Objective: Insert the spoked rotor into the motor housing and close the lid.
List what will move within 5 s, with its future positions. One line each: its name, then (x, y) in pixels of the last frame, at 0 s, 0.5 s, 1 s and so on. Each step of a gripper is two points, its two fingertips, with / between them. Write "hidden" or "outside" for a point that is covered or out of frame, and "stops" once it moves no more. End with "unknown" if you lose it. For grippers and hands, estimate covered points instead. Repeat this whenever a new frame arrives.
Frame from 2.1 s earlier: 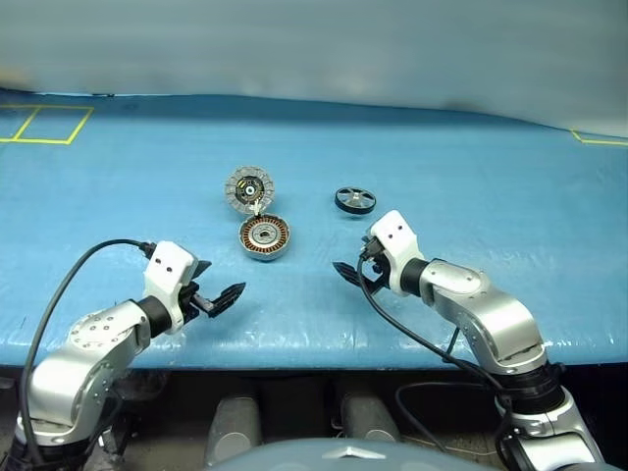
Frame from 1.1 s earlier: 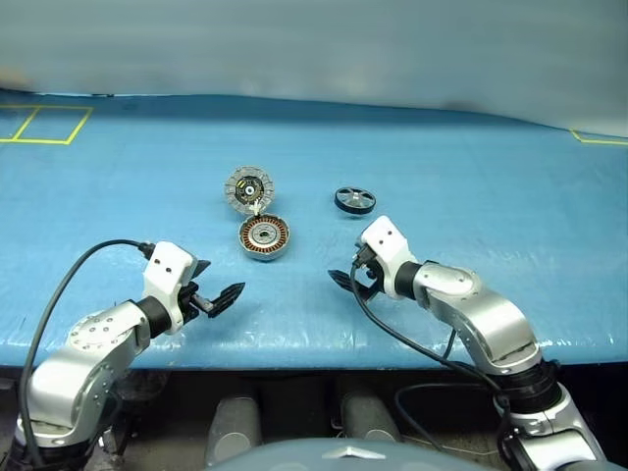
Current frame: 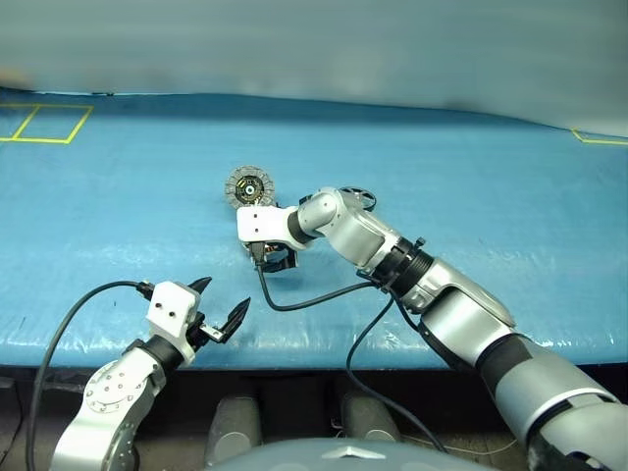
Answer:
motor housing with copper coils: (264, 237) (263, 242) (262, 248) (264, 256) (273, 255) (282, 254) stops
round silver housing lid: (249, 189) (247, 193) (243, 198) (248, 207) (260, 204) (272, 201) (264, 206) (257, 207) stops
right gripper: (259, 268)/(268, 209) (258, 269)/(267, 217) (256, 271)/(266, 225) (258, 278)/(270, 235) (265, 281)/(279, 234) (272, 285)/(289, 233) (285, 251)/(311, 219) (324, 236)/(364, 225) (351, 239)/(386, 239) (350, 248)/(369, 246) (310, 248)/(318, 243)

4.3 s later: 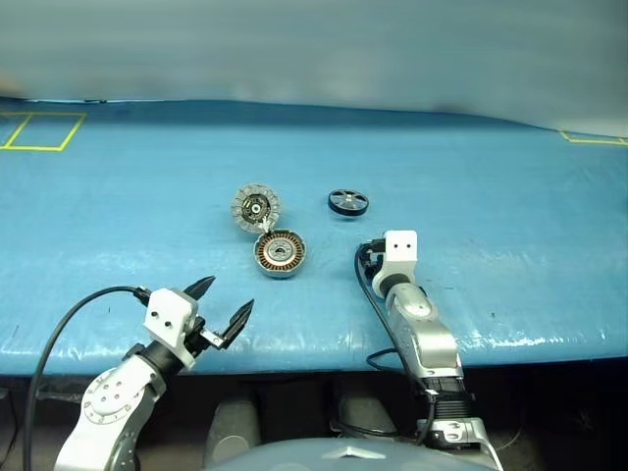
right gripper: (361, 247)/(385, 246) (335, 250)/(344, 245) (274, 245)/(280, 240) (275, 248)/(280, 243) (276, 250)/(281, 245) stops

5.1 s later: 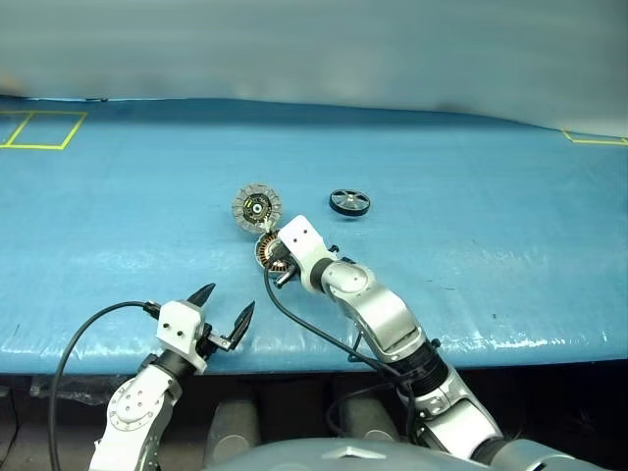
spoked rotor with black rim: (349, 202) hidden (349, 202) (349, 202) (348, 204) (350, 206) (349, 209) (346, 211) (331, 218) (303, 226) (280, 251)
right gripper: (274, 253)/(278, 249) (311, 200)/(316, 195) (331, 193)/(341, 186) (342, 198)/(353, 190) (345, 205)/(353, 197) (348, 209)/(356, 201) (346, 212)/(354, 204) (343, 215)/(351, 207) (329, 225)/(337, 215) (304, 238)/(312, 227) (282, 263)/(290, 252)

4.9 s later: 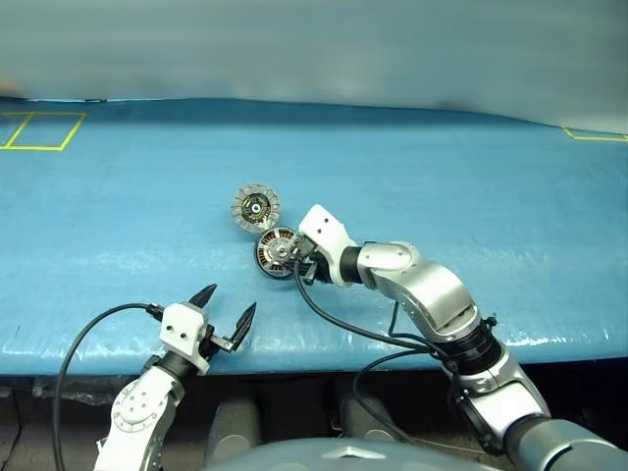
round silver housing lid: (256, 207) (256, 207) (256, 207) (256, 207) (256, 207) (256, 207) (256, 207) (258, 207) (259, 207) (264, 206) (282, 226)
left gripper: (217, 284)/(256, 302) (216, 285)/(255, 302) (216, 285)/(255, 302) (216, 285)/(255, 302) (213, 283)/(253, 299) (147, 263)/(189, 256) (158, 218)/(176, 212) (194, 206)/(204, 205) (232, 196)/(236, 200) (257, 205)/(260, 209) (277, 214)/(280, 217)
right gripper: (283, 264)/(290, 253) (280, 257)/(287, 246) (284, 257)/(291, 246) (277, 275)/(297, 237) (271, 232)/(287, 218) (281, 254)/(286, 250) (286, 255)/(290, 251) (288, 259)/(292, 255) (292, 259)/(295, 255) stops

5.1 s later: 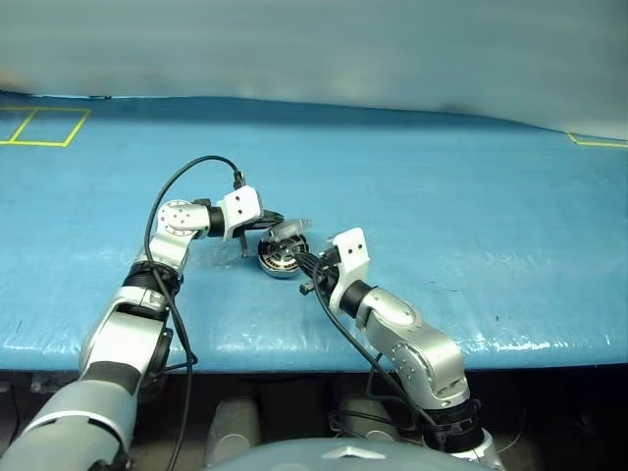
motor housing with copper coils: (283, 253) (291, 270) stops
round silver housing lid: (286, 231) (294, 254) (295, 261) (295, 261) (295, 260) (295, 260) (295, 260) (294, 261) (290, 263) stops
spoked rotor with black rim: (283, 251) (290, 267) hidden hidden hidden hidden hidden hidden hidden hidden hidden
left gripper: (282, 215)/(285, 219) (282, 237)/(284, 241) (275, 244)/(278, 247) (252, 250)/(255, 253) (235, 264)/(240, 266) (239, 268)/(243, 270) (243, 269)/(247, 271) (247, 280)/(252, 282) (244, 284)/(249, 286) (248, 283)/(252, 285) (251, 283)/(255, 285)
right gripper: (294, 256)/(297, 252) (318, 260)/(322, 256) (325, 269)/(331, 264) (294, 253)/(308, 241) (282, 257)/(301, 233) (286, 268)/(305, 235) (287, 273)/(302, 239) (286, 271)/(299, 240) (280, 274)/(296, 244) stops

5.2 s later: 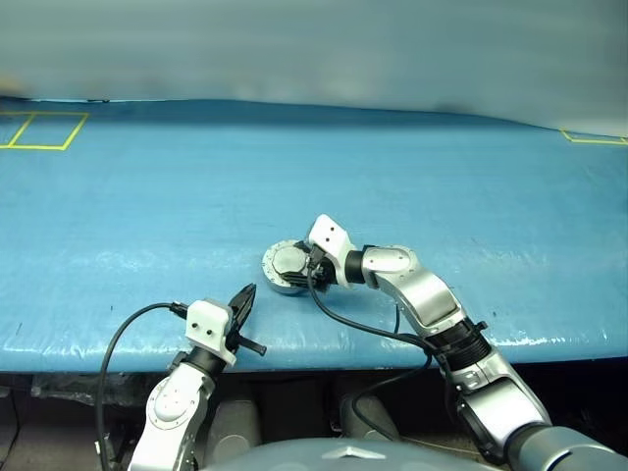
left gripper: (252, 284)/(256, 286) (252, 284)/(256, 286) (232, 260)/(235, 262) (237, 232)/(241, 233) (265, 251)/(267, 254) (272, 252)/(274, 256) (277, 254)/(278, 258) (276, 255)/(277, 259) (274, 256)/(275, 260) stops
right gripper: (279, 274)/(294, 244) (279, 278)/(293, 246) (278, 278)/(292, 245) (277, 278)/(292, 246) (277, 279)/(292, 247) (278, 279)/(295, 247) (289, 278)/(309, 250) (308, 263)/(332, 258) (304, 272)/(316, 268) (300, 279)/(304, 277) (297, 280)/(301, 278)

